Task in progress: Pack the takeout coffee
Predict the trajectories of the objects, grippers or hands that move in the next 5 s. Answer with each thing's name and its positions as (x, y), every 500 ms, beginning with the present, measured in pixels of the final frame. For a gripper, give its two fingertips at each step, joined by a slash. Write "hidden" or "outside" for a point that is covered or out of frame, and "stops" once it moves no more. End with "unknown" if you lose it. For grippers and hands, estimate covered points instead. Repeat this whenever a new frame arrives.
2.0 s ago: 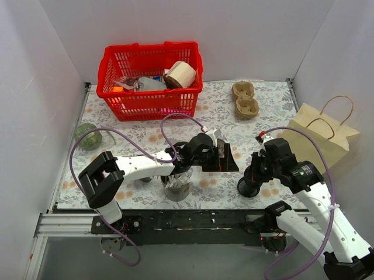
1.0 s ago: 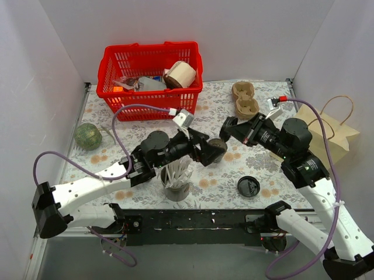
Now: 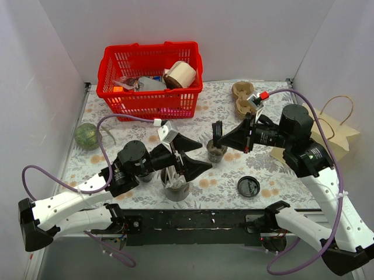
black coffee lid: (217, 134) (225, 149) (234, 166) (237, 168) (239, 169) (242, 175) (244, 179) (244, 186) (236, 194) (234, 194) (232, 194)
robot's left gripper: (202, 145)/(212, 164) (205, 139)/(219, 150) (212, 152)/(228, 151) (216, 159)/(232, 157) (223, 163)/(234, 162) (229, 169)/(236, 168) (232, 173)/(238, 172) (232, 177)/(238, 176) stops
robot's right gripper: (218, 140)/(218, 140) (223, 147)/(223, 147) (232, 172)/(232, 172) (233, 172)/(233, 172) (234, 171)/(234, 171) (237, 174)/(237, 174) (240, 176)/(240, 176) (242, 182)/(242, 182) (239, 183)/(250, 184) (239, 188)/(248, 189) (244, 191)/(244, 191)

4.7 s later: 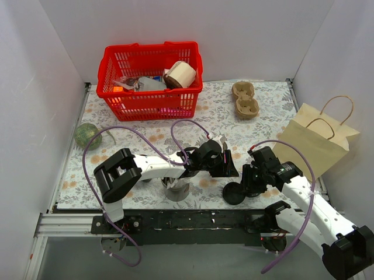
black coffee lid: (234, 194) (231, 194) (230, 193) (230, 192) (233, 186) (242, 180) (244, 184) (240, 183) stops
robot's left gripper: (230, 176)/(238, 175) (228, 176)/(237, 176) (219, 183)/(228, 184) (220, 187)/(229, 188) (221, 187)/(232, 188) (231, 173)/(244, 181) (247, 186)/(254, 195) (249, 186)/(254, 193) (246, 186)/(248, 189) stops
robot's right gripper: (240, 191)/(246, 191) (244, 191)/(244, 191) (240, 190)/(242, 191) (241, 192)/(241, 192) (245, 186)/(245, 186) (255, 181)/(255, 181) (257, 181)/(257, 181) (251, 182)/(251, 182) (251, 182)/(251, 182) (249, 180)/(252, 181) (252, 175)/(265, 180)

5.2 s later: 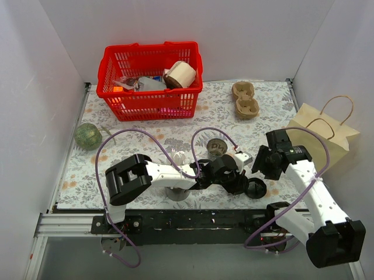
black coffee lid: (238, 184) (236, 184) (235, 184) (234, 186) (233, 189) (233, 189) (232, 189) (231, 187) (246, 180) (252, 181) (236, 162)
robot's left gripper: (244, 189)/(244, 190) (243, 189)/(243, 190) (242, 186)/(243, 187) (241, 185)/(242, 186) (241, 187)/(242, 188) (233, 184)/(233, 185) (224, 184)/(224, 184) (222, 184)/(223, 184) stops
robot's right gripper: (253, 172)/(264, 176) (247, 172)/(257, 175) (245, 174)/(254, 177) (244, 181)/(250, 184) (244, 184)/(244, 184) (242, 180)/(245, 181) (238, 180)/(242, 181) (240, 186)/(240, 186) (263, 181)/(263, 181) (269, 187)/(269, 187) (260, 183)/(271, 185)

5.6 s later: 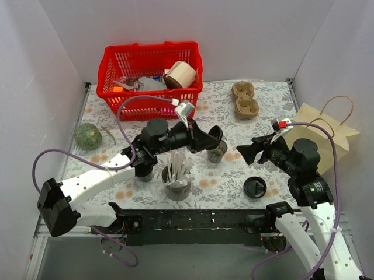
black coffee lid: (215, 136) (217, 152) (210, 170) (212, 170) (212, 163) (212, 152) (216, 146) (222, 142) (221, 145) (220, 146) (218, 146)
robot's left gripper: (218, 142)/(219, 142) (209, 159)/(209, 160) (202, 174)/(201, 175) (206, 171)/(205, 172) (208, 165)/(207, 166) (202, 140)/(211, 146) (204, 131)/(220, 133) (201, 137)/(217, 137) (201, 144)/(217, 144) (201, 146)/(217, 145) (201, 149)/(216, 147)
robot's right gripper: (237, 145)/(251, 138) (226, 162)/(229, 144) (229, 172)/(225, 150) (220, 171)/(215, 156) (216, 165)/(215, 161) (215, 152)/(216, 150) (219, 147)/(222, 147) (224, 142)/(227, 143) (220, 146)/(226, 147) (219, 144)/(228, 146) (220, 141)/(230, 143)

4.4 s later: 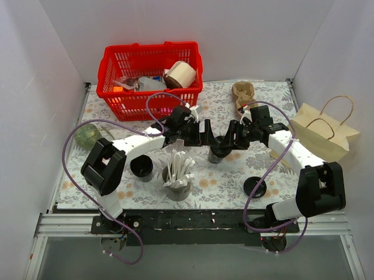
black coffee lid: (220, 146) (219, 146) (217, 148) (216, 147) (216, 148) (216, 149) (217, 150) (217, 151) (216, 151) stops
robot's left gripper: (201, 145)/(217, 144) (201, 147)/(217, 145) (203, 150)/(217, 148) (205, 149)/(216, 147) (202, 151)/(213, 149) (204, 152)/(215, 150) (201, 150)/(215, 147) (205, 145)/(215, 143) (206, 148)/(213, 147) (205, 149)/(212, 148) (203, 149)/(211, 148)

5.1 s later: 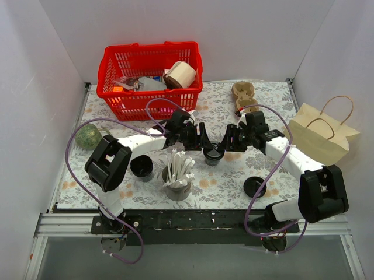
black coffee lid: (214, 151) (214, 151) (214, 150) (218, 149) (229, 149) (243, 153) stops
dark coffee cup: (213, 153) (214, 153) (214, 153) (218, 152) (229, 152) (241, 156) stops
robot's left gripper: (202, 150)/(212, 147) (200, 140)/(216, 137) (189, 119)/(208, 117) (155, 138)/(175, 132) (147, 150)/(167, 143) (149, 149)/(169, 142) (155, 147)/(174, 140) (155, 143)/(174, 137) (151, 144)/(170, 136) stops
robot's right gripper: (218, 148)/(226, 149) (217, 146)/(226, 148) (219, 146)/(226, 148) (221, 146)/(224, 147) (239, 147)/(242, 148) (248, 152)/(258, 156) (236, 126)/(248, 125) (233, 100)/(244, 101) (235, 102)/(245, 103) (236, 101)/(240, 102) (237, 102)/(240, 103)

